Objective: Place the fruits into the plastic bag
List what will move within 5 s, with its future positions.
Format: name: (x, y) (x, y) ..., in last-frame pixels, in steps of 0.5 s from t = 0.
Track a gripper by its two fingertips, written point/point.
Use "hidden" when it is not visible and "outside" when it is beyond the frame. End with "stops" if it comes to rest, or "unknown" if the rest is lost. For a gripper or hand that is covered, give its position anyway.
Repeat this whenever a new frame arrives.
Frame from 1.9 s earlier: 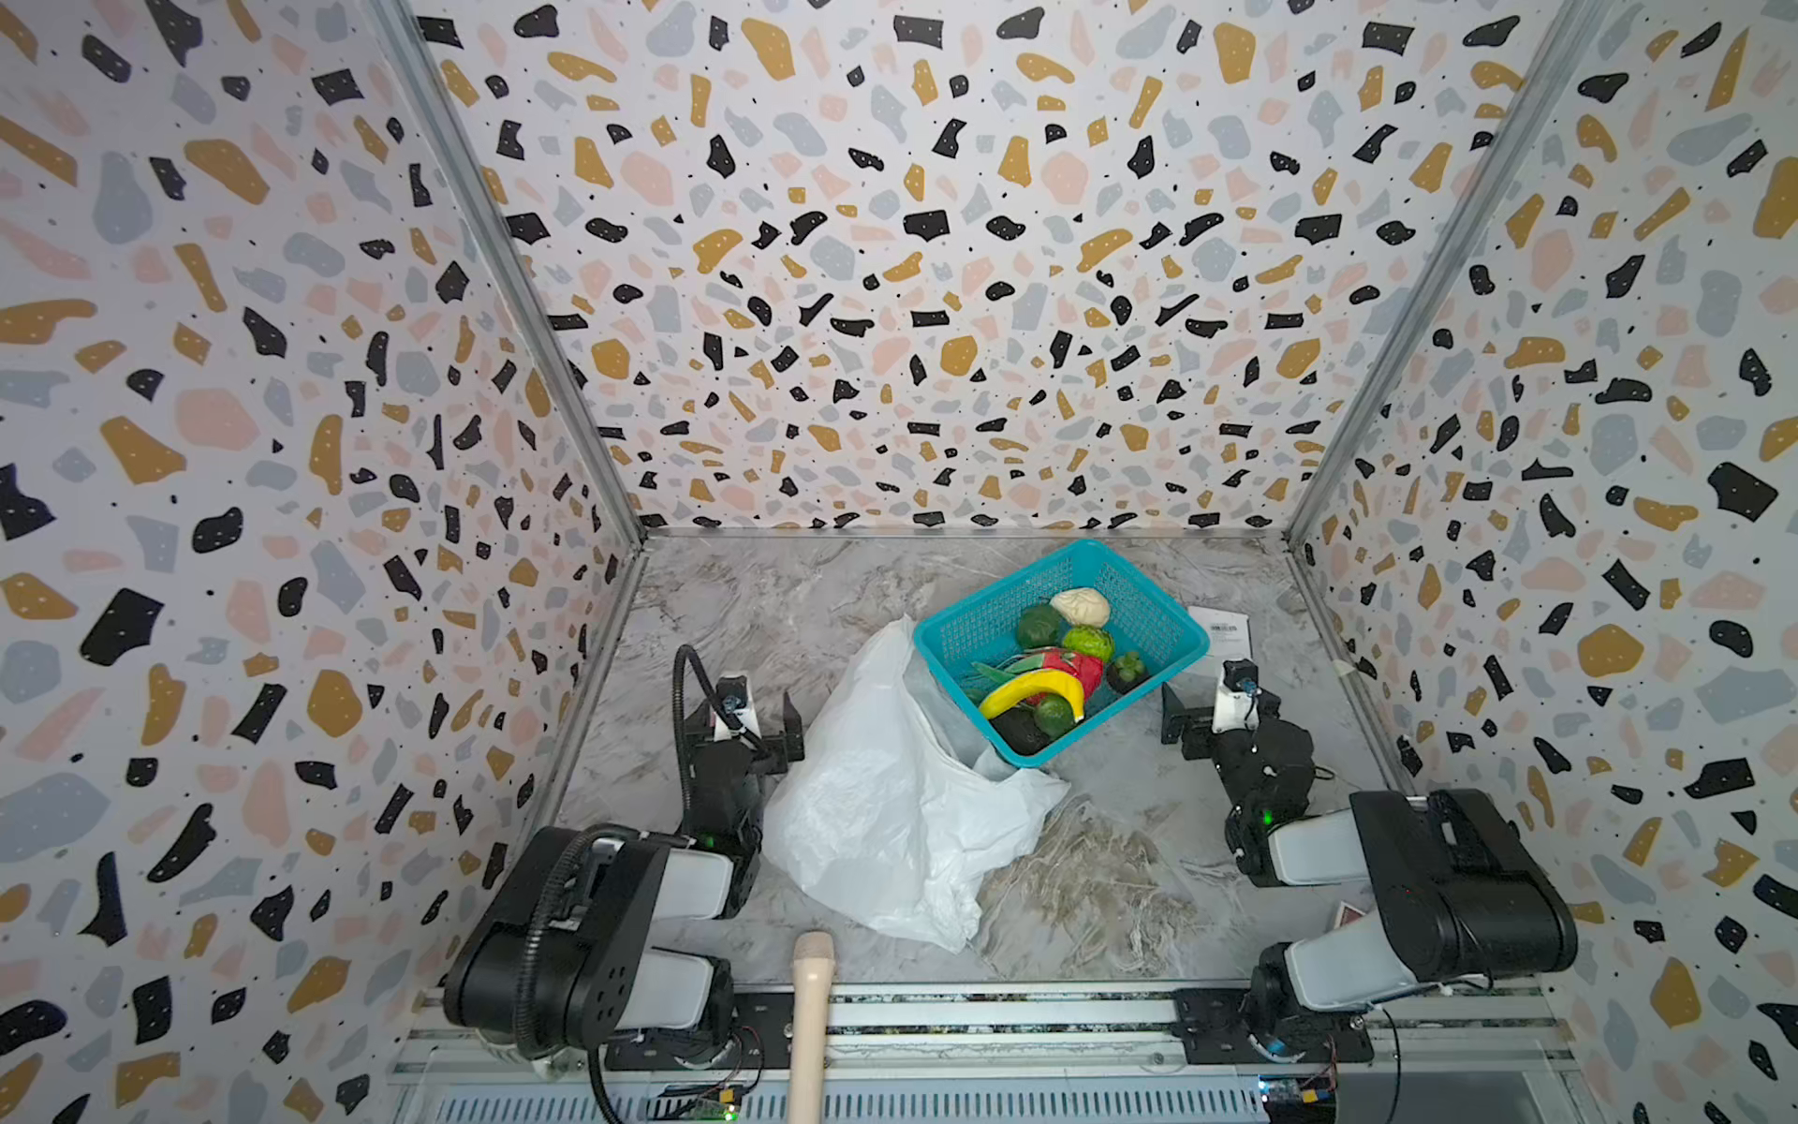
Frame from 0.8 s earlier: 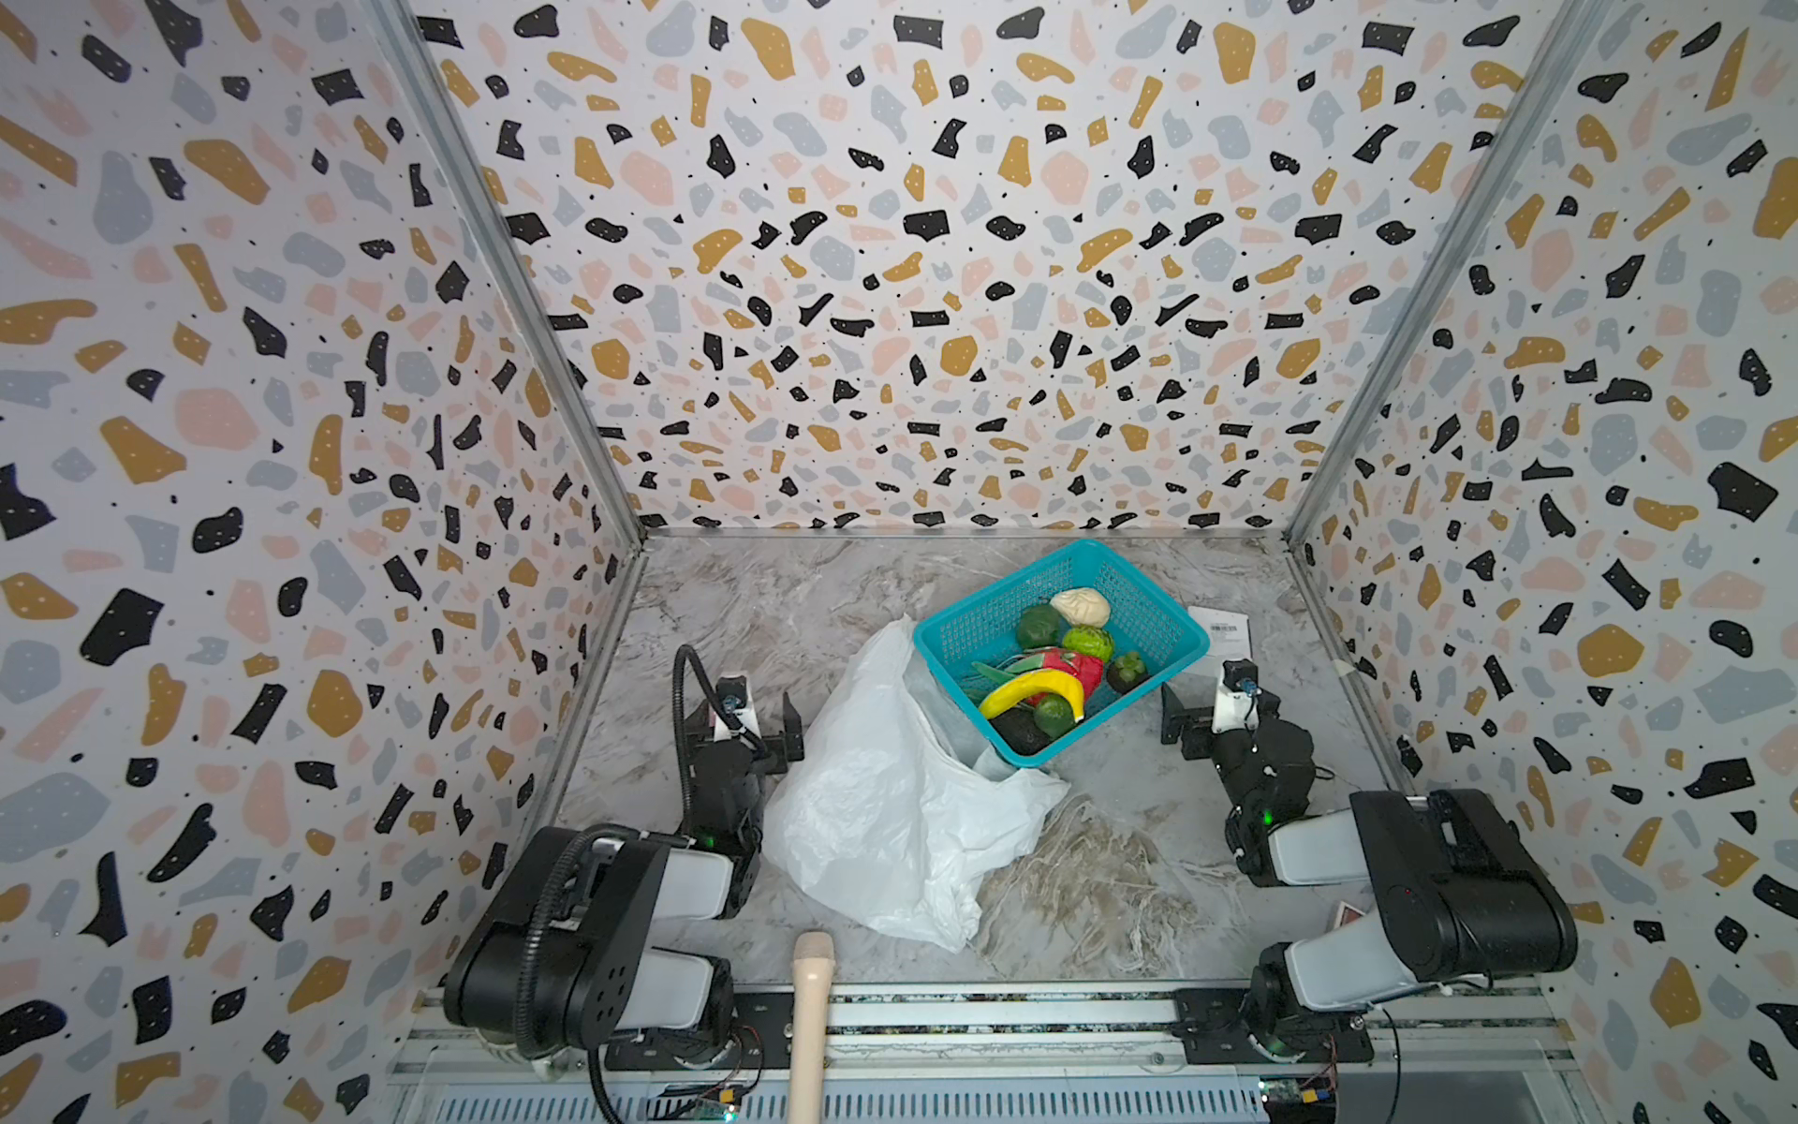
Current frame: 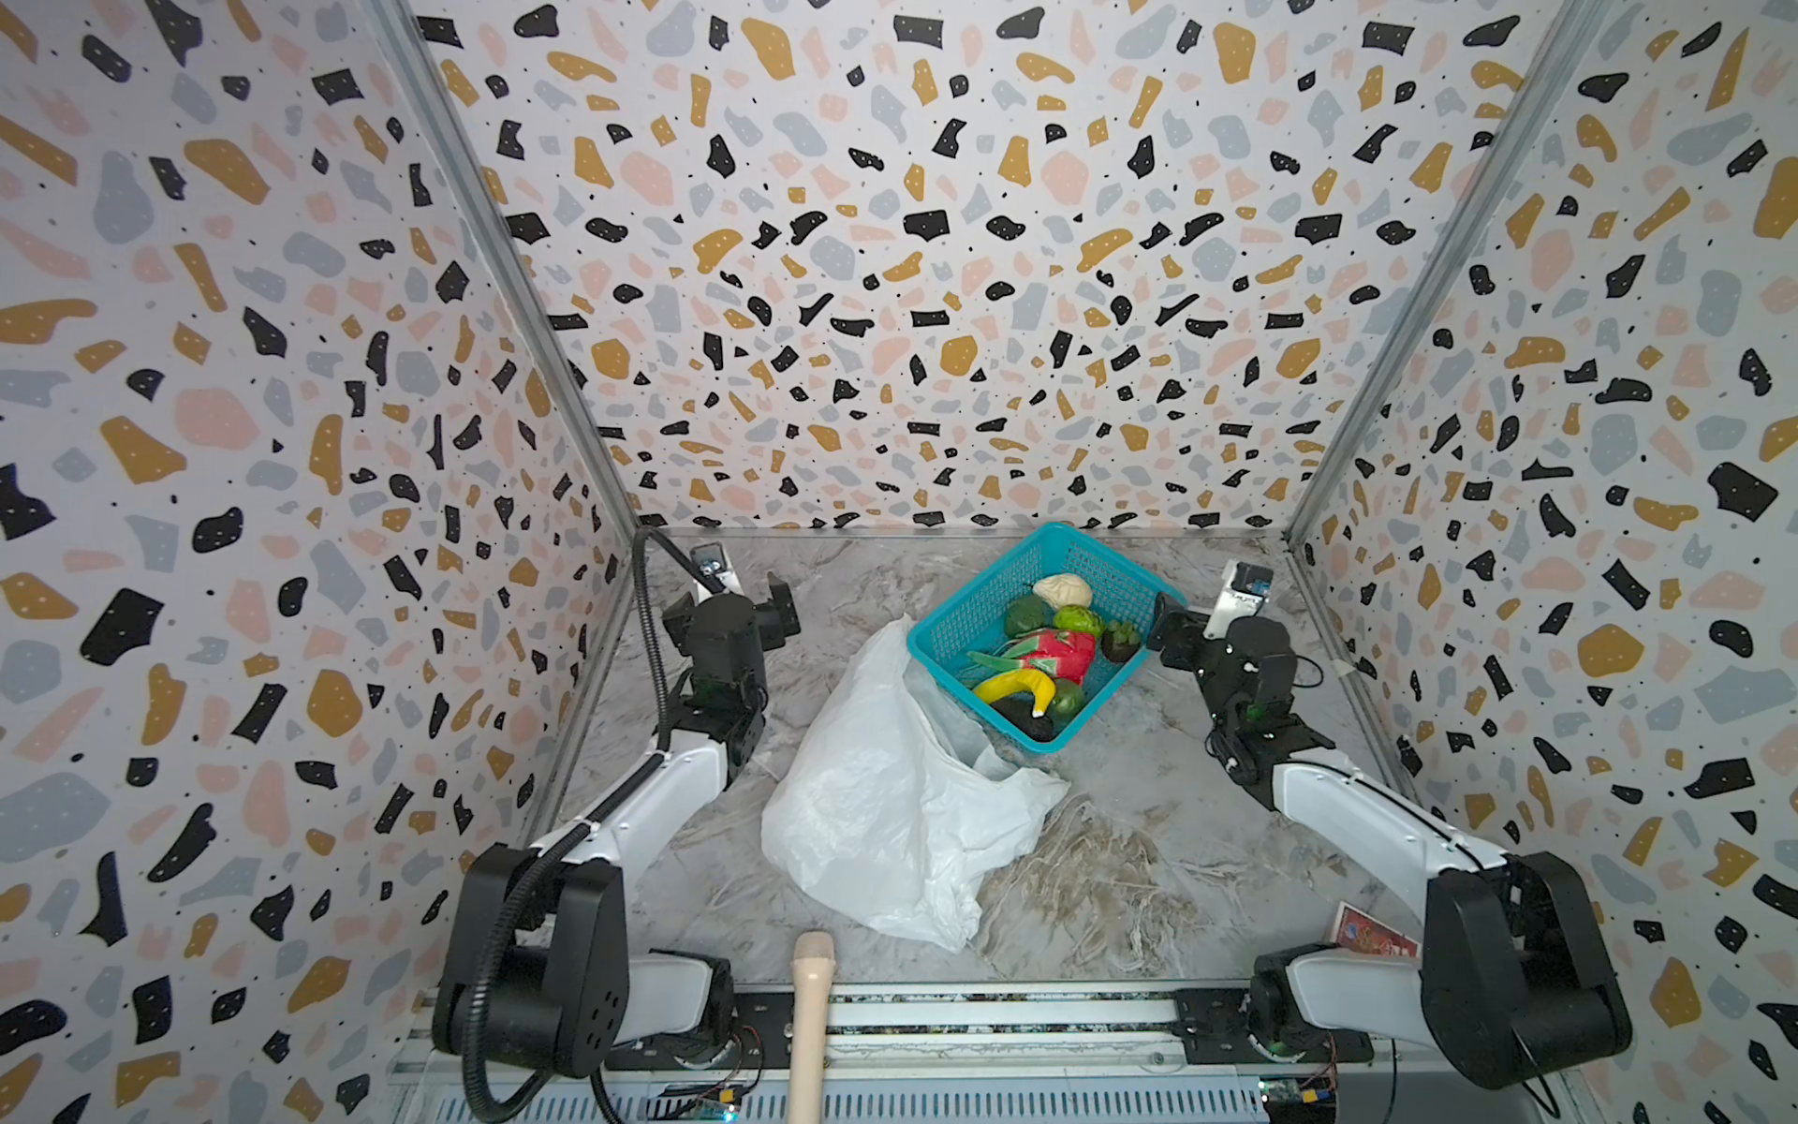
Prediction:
white plastic bag: (893, 798) (893, 798) (893, 798) (893, 798) (889, 788) (865, 775) (882, 714) (888, 719) (877, 739) stops
robot's left gripper: (695, 595)/(772, 579) (844, 638)/(912, 650) (856, 652)/(919, 676) (855, 645)/(910, 667) (881, 635)/(882, 636) (846, 600)/(847, 601) (851, 588)/(853, 589) (846, 604)/(847, 605) (812, 603)/(814, 603) stops
robot's right gripper: (1159, 597)/(1217, 610) (1122, 630)/(1183, 643) (1135, 620)/(1197, 636) (1130, 620)/(1189, 636) (1122, 620)/(1178, 635) (1111, 583)/(1165, 598) (1074, 578)/(1128, 586) (999, 655)/(1046, 646) (1010, 674)/(1053, 663) (1007, 661)/(1048, 649) (1005, 689)/(1039, 676)

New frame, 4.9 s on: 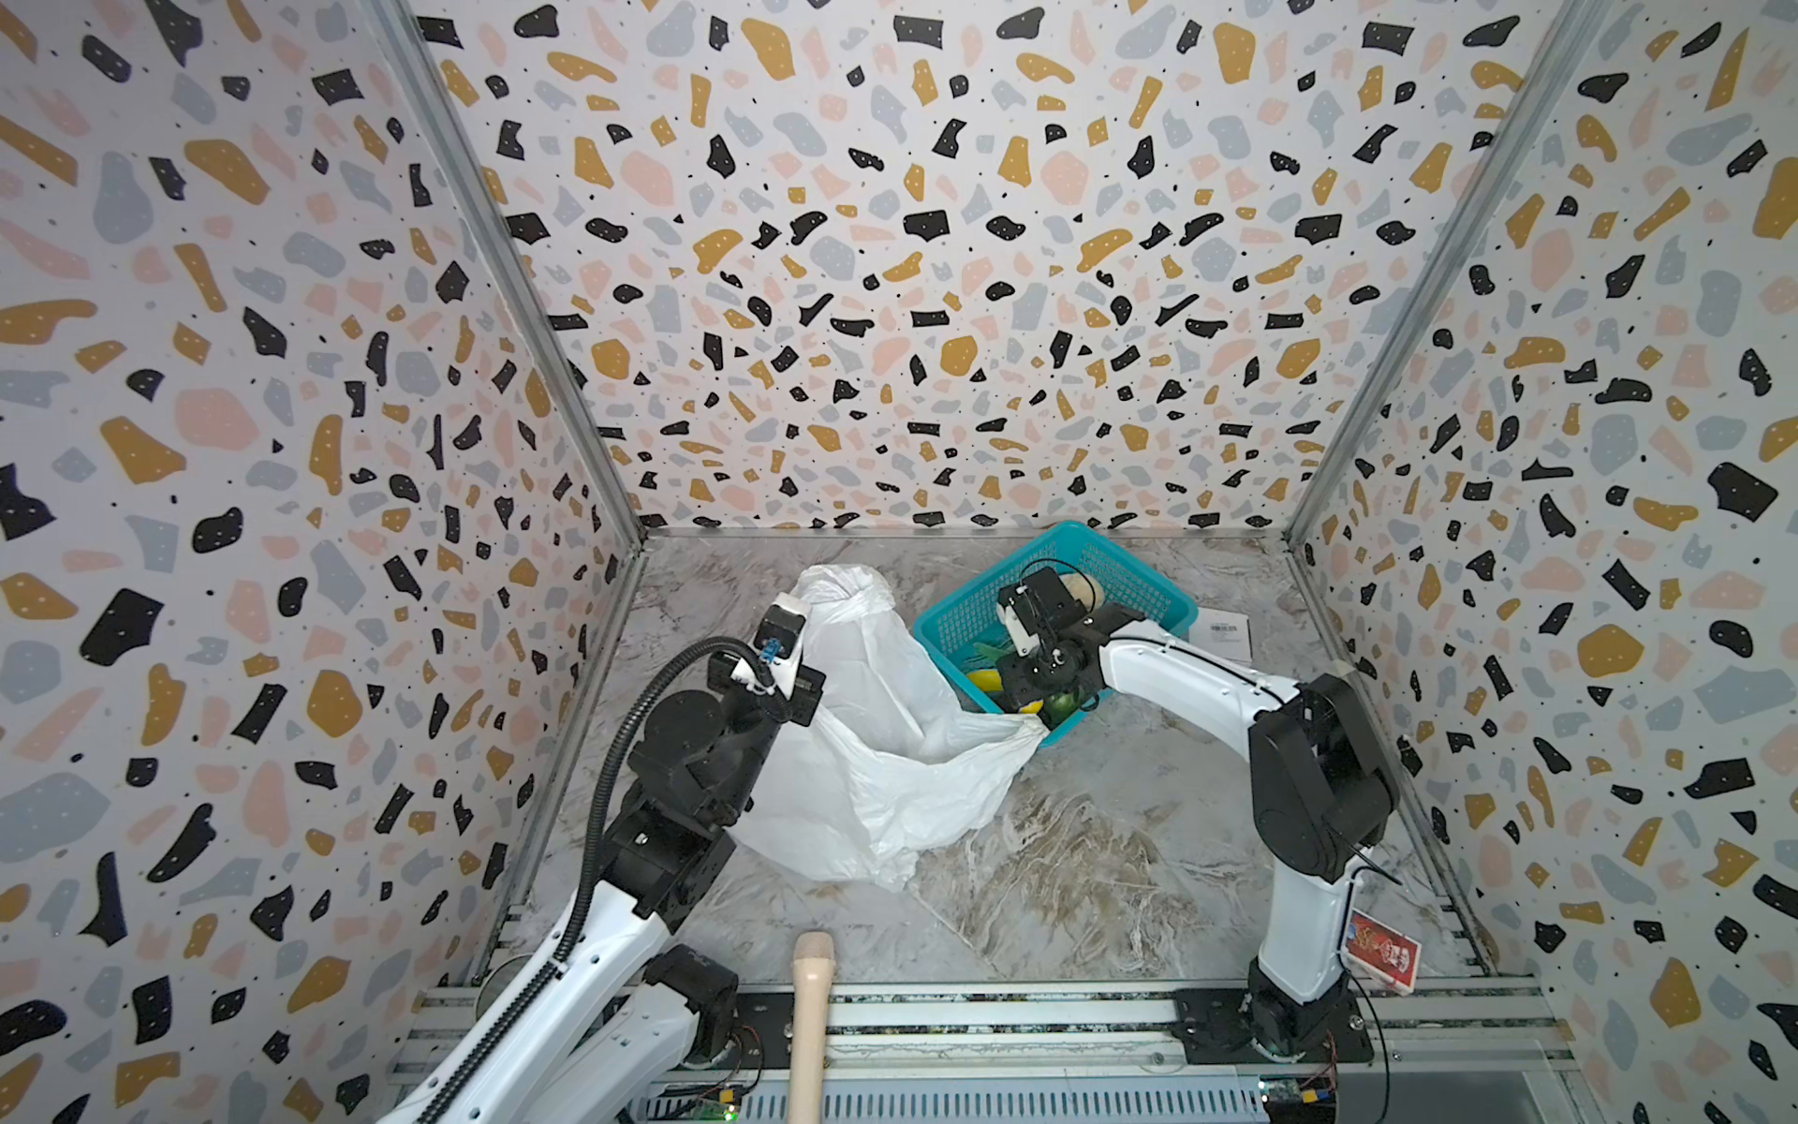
yellow banana: (1008, 688) (1002, 642) (996, 589) (947, 627) (960, 614) (944, 653) (916, 710) hidden hidden hidden hidden
robot's right gripper: (1006, 687)/(1040, 674) (1010, 692)/(1028, 685) (1020, 608)/(1039, 603) (966, 649)/(981, 637) (986, 630)/(1002, 616) (968, 662)/(983, 646) (888, 720)/(900, 704) (889, 750)/(919, 718) (897, 708)/(937, 669) (1002, 614)/(1055, 599) (1026, 678)/(1074, 662)

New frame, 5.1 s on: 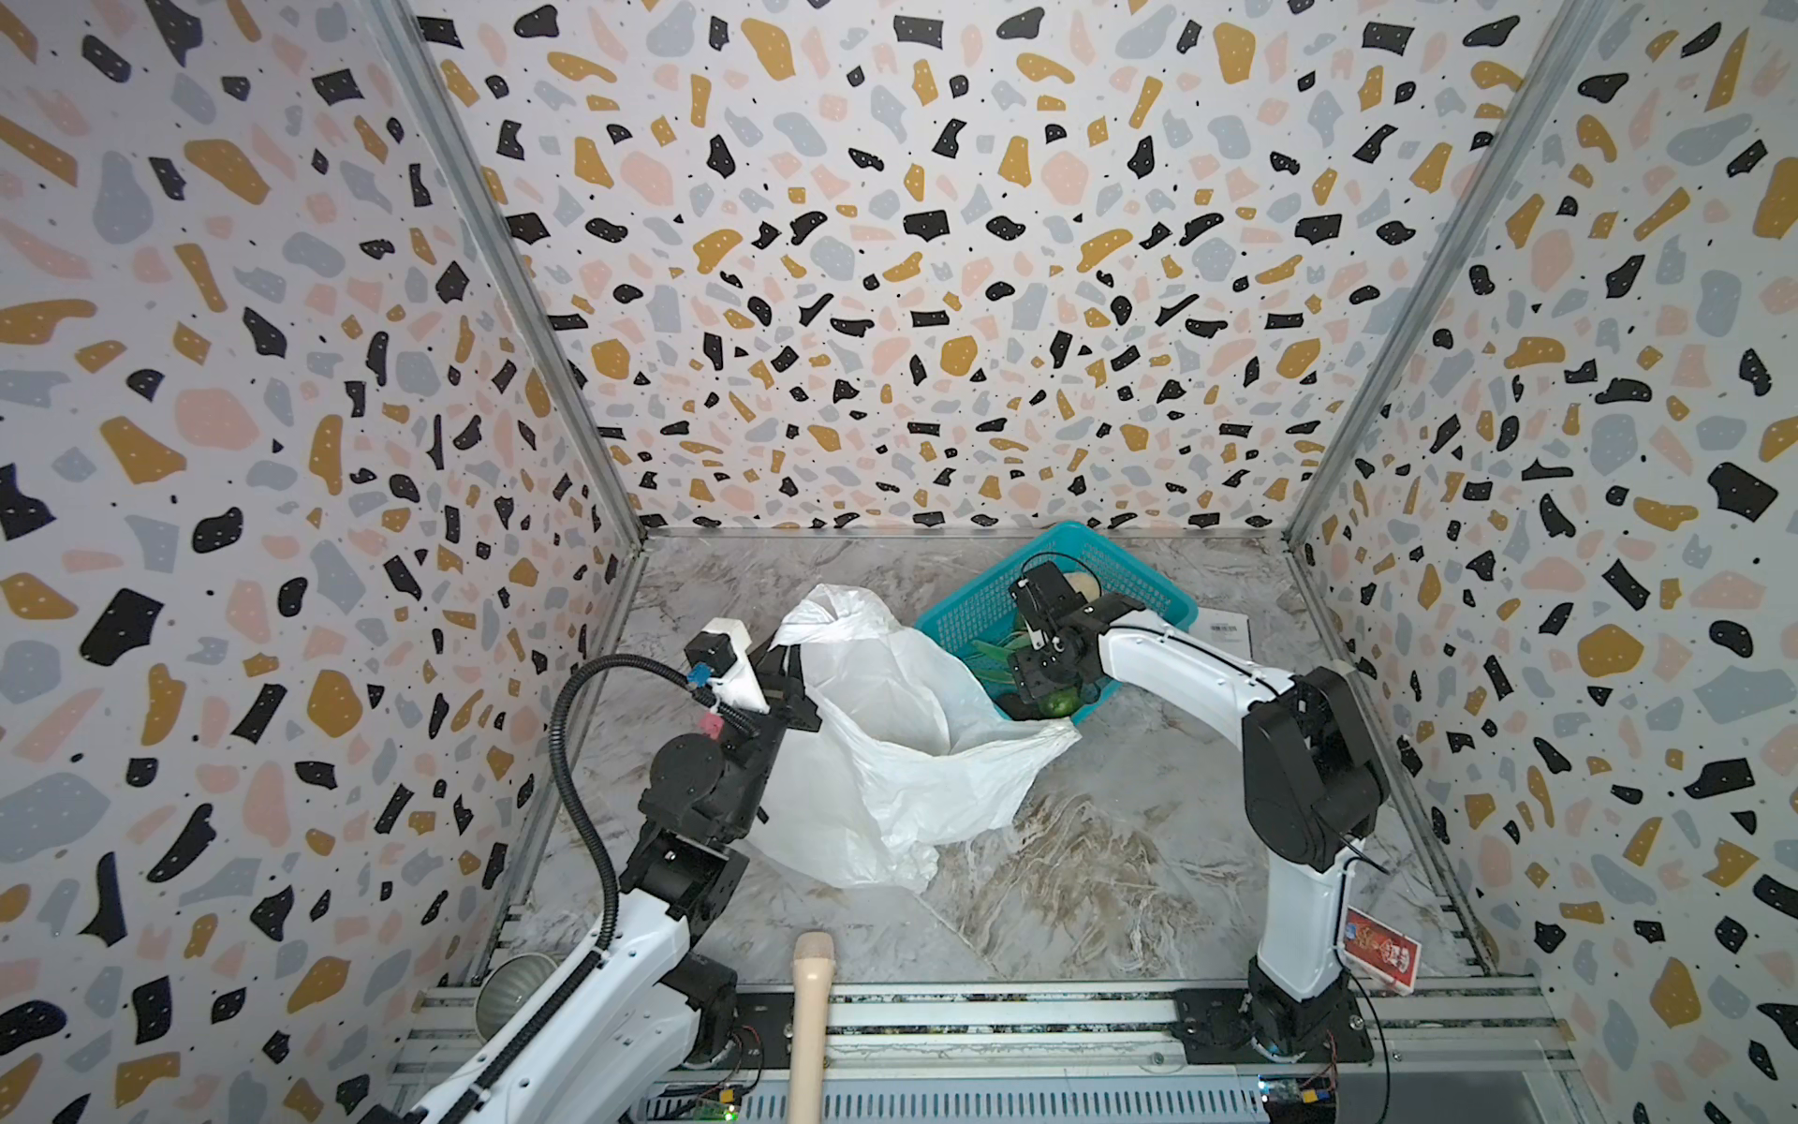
green avocado: (1059, 700) (1055, 697) (1041, 661) (974, 665) (922, 744) hidden hidden hidden hidden hidden hidden
robot's right gripper: (1026, 681)/(1075, 665) (1031, 697)/(1069, 682) (1030, 676)/(1052, 668) (965, 638)/(984, 628) (876, 758)/(894, 736) (896, 747)/(930, 709) (992, 618)/(1041, 606) (1065, 599)/(1117, 600) (1064, 618)/(1111, 620) (1063, 622)/(1104, 624) (1057, 604)/(1098, 607)

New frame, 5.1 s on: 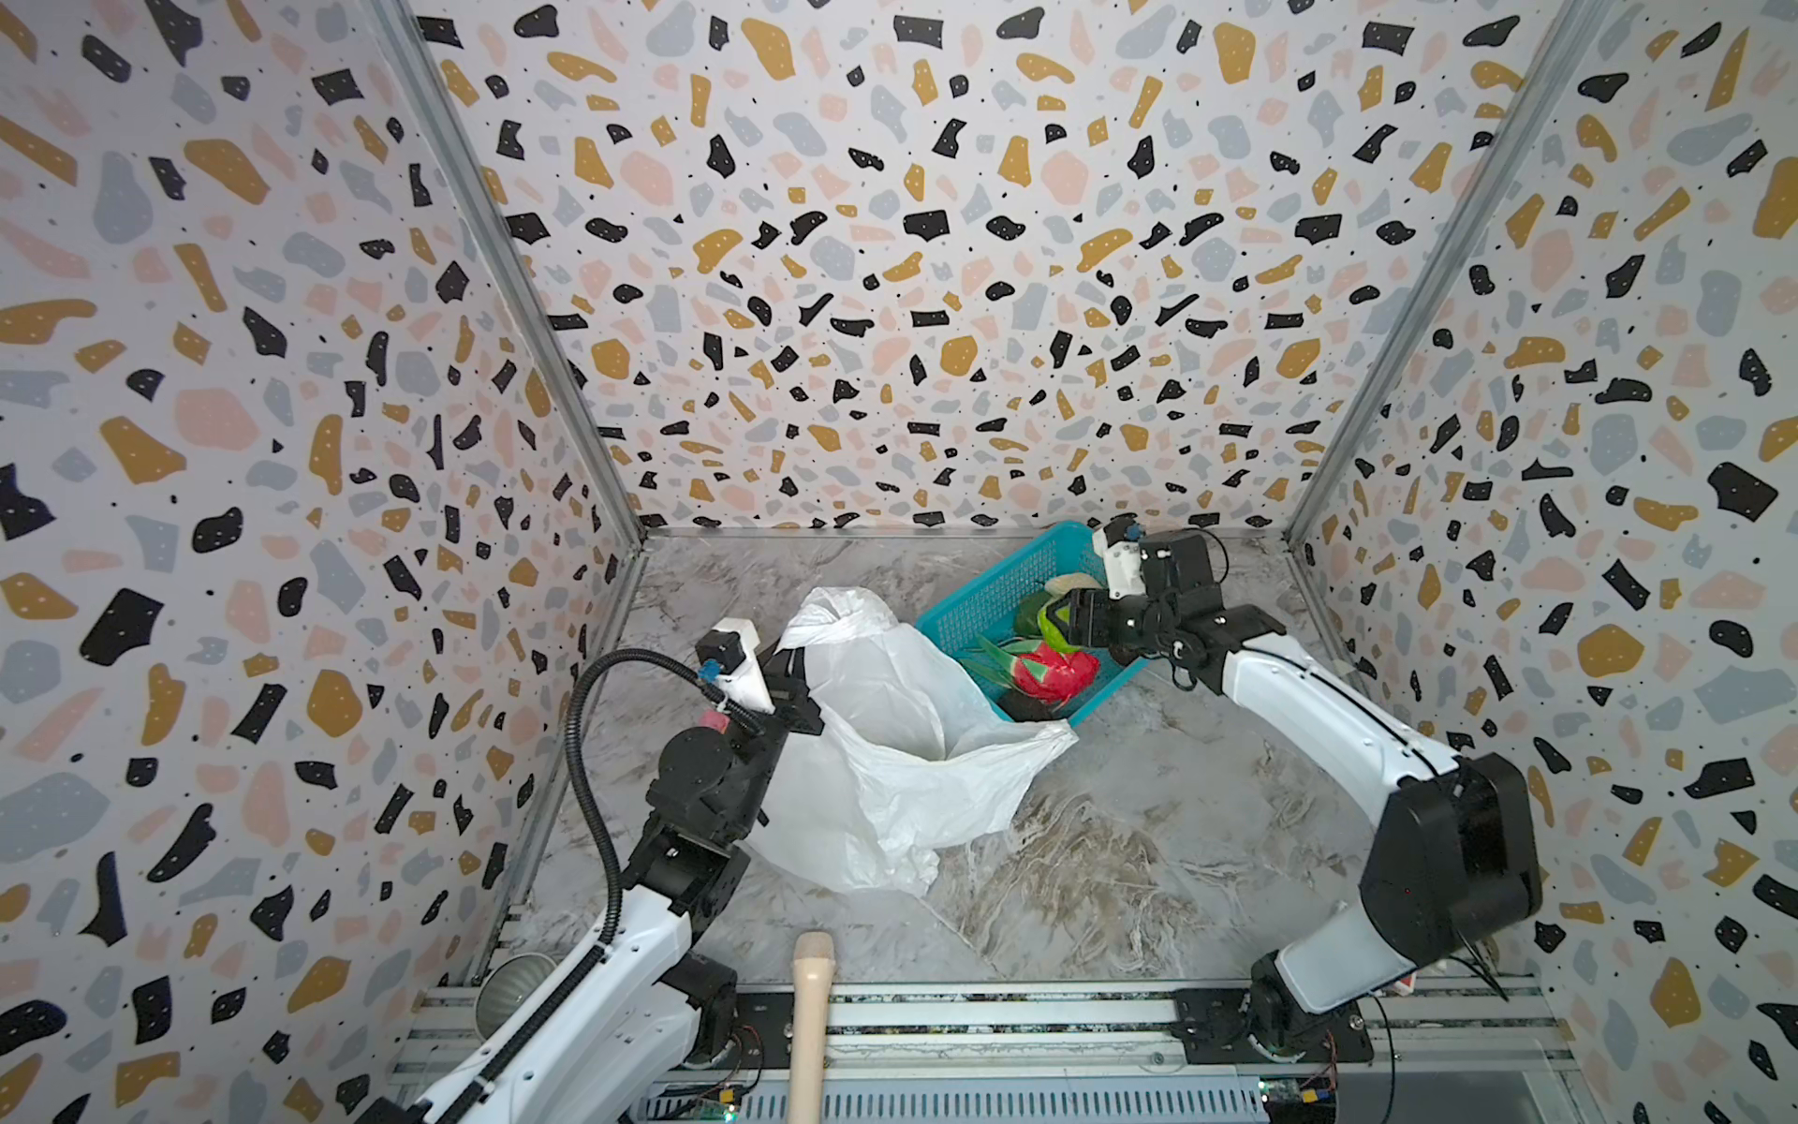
bumpy light green fruit: (1062, 621) (935, 711) (935, 776) hidden hidden hidden hidden hidden hidden (910, 728) (916, 725)
robot's left gripper: (800, 630)/(802, 630) (801, 630)/(802, 631) (801, 630)/(802, 631) (801, 630)/(802, 631) (801, 630)/(802, 631) (801, 630)/(803, 631) (806, 632)/(808, 632) (808, 633)/(810, 633) (807, 633)/(809, 633) (802, 607)/(803, 608) (831, 565)/(832, 565)
robot's right gripper: (1047, 612)/(1087, 613) (919, 709)/(946, 684) (903, 796)/(924, 763) (911, 778)/(944, 734) (953, 725)/(998, 689) (1073, 756)/(1117, 750) (1042, 794)/(1080, 784) (1035, 764)/(1038, 763) (995, 695)/(996, 694) (994, 696)/(995, 695) (1025, 756)/(1055, 737)

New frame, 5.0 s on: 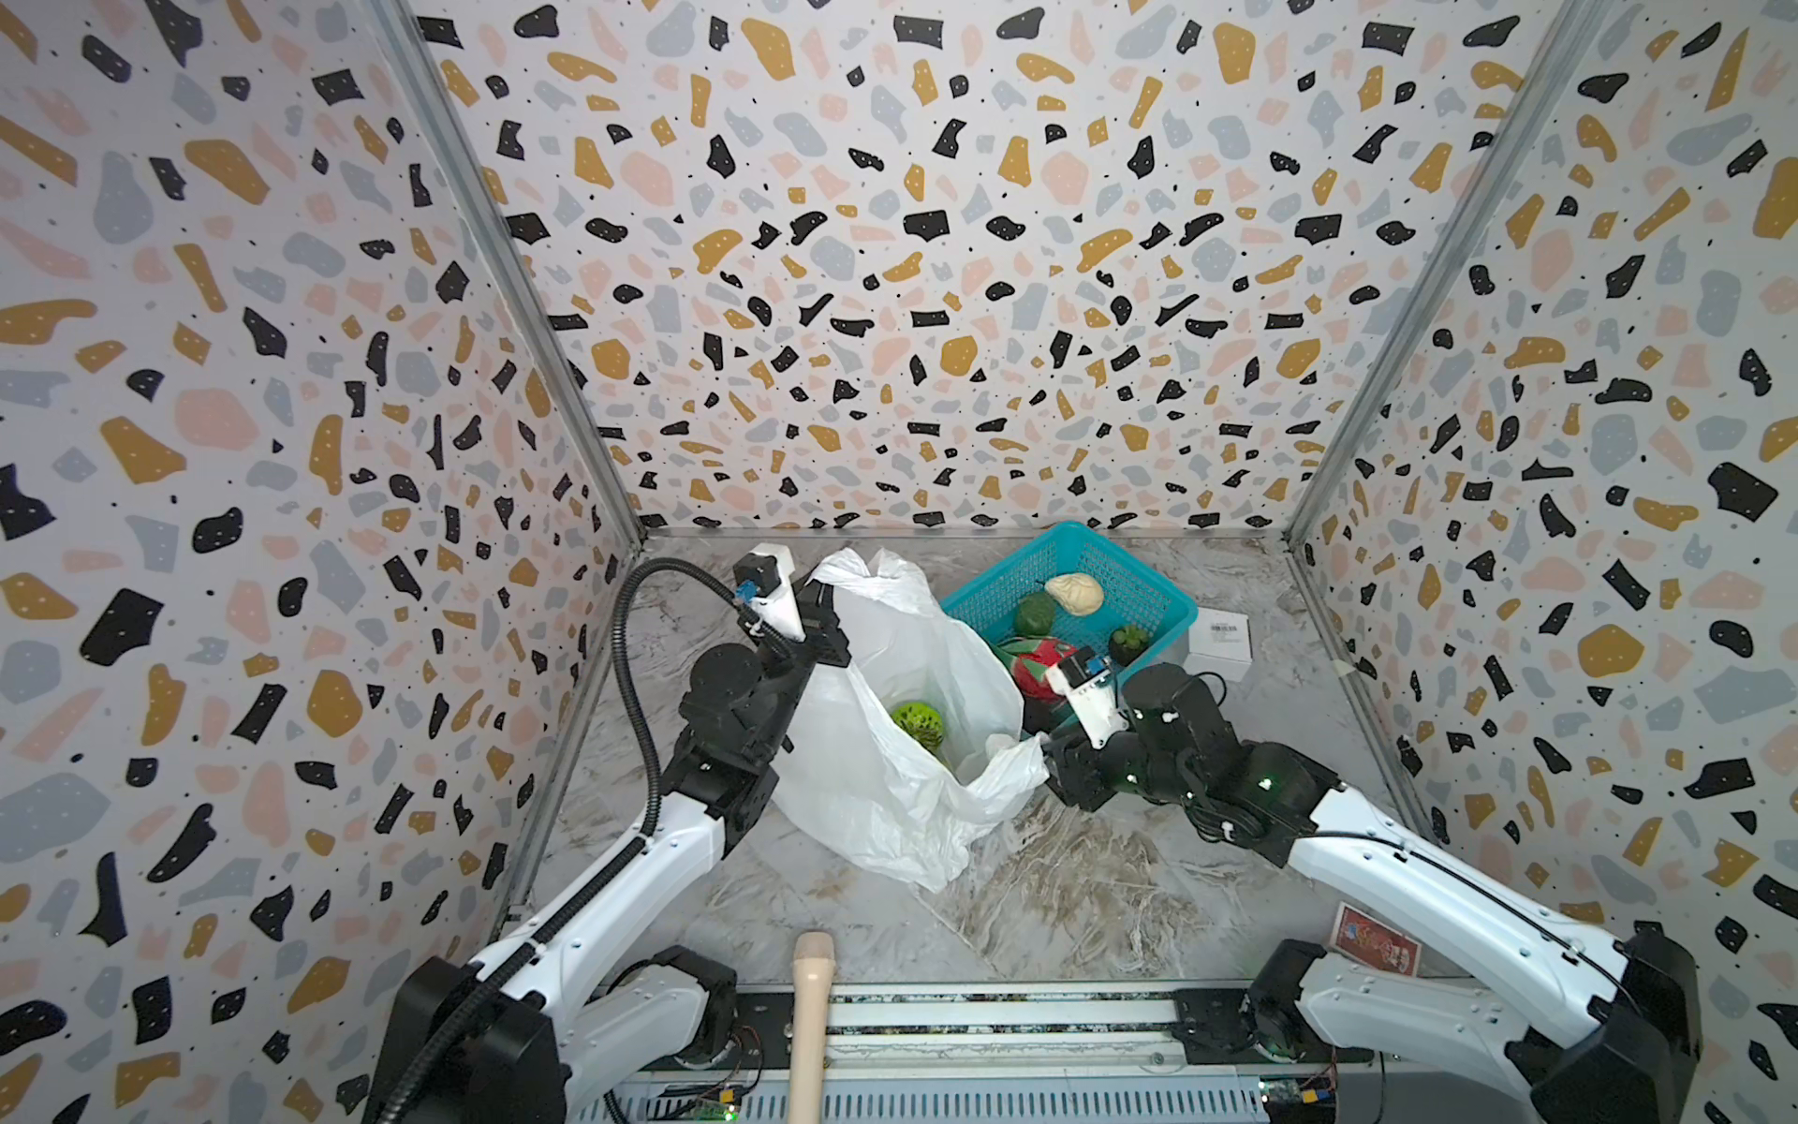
dark mangosteen: (1129, 643) (1129, 643) (1129, 643) (1129, 643) (1129, 647) (1120, 650) (1091, 629) (985, 655) (947, 728) hidden hidden
robot's left gripper: (831, 565)/(832, 565) (831, 593)/(832, 593) (821, 601)/(823, 601) (808, 600)/(810, 600) (806, 603)/(808, 603) (807, 603)/(809, 603) (810, 606)/(812, 606) stops
robot's right gripper: (1025, 756)/(1055, 737) (1132, 688)/(1174, 694) (1113, 598)/(1154, 608) (1110, 613)/(1149, 615) (1103, 630)/(1140, 632) (1103, 643)/(1116, 643) (1096, 578)/(1114, 580) (961, 609)/(973, 603) (894, 771)/(907, 758) (914, 700)/(943, 671) (1033, 567)/(1075, 572)

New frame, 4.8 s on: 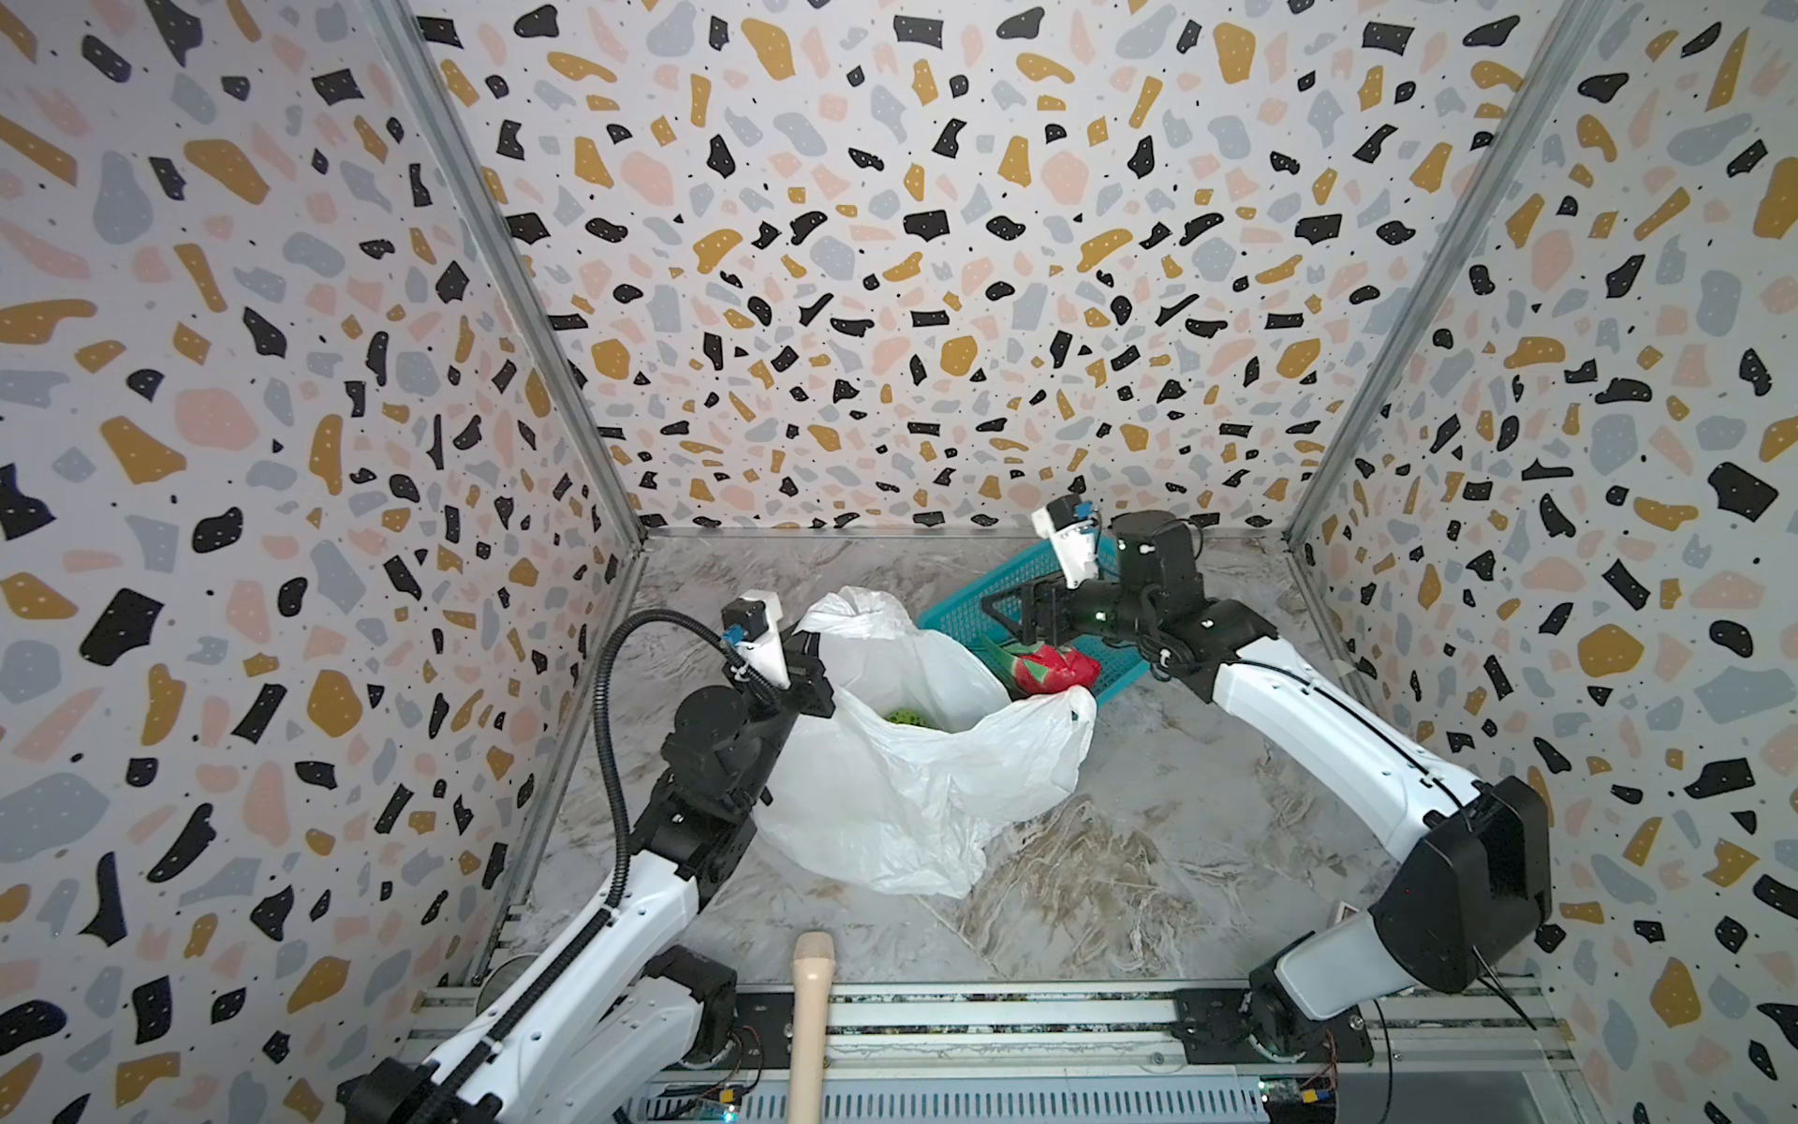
cream-coloured fruit: hidden (1073, 593) (1072, 593) (1069, 592) (1069, 577) (1038, 595) (962, 688) hidden hidden hidden hidden
robot's right gripper: (984, 601)/(1023, 589) (1057, 564)/(1096, 587) (1060, 575)/(1095, 607) (1065, 566)/(1091, 599) (1071, 577)/(1089, 599) (1064, 539)/(1084, 554) (943, 680)/(966, 670) (899, 789)/(929, 756) (960, 636)/(1012, 608) (1021, 623)/(1080, 619) (1021, 664)/(1082, 651)

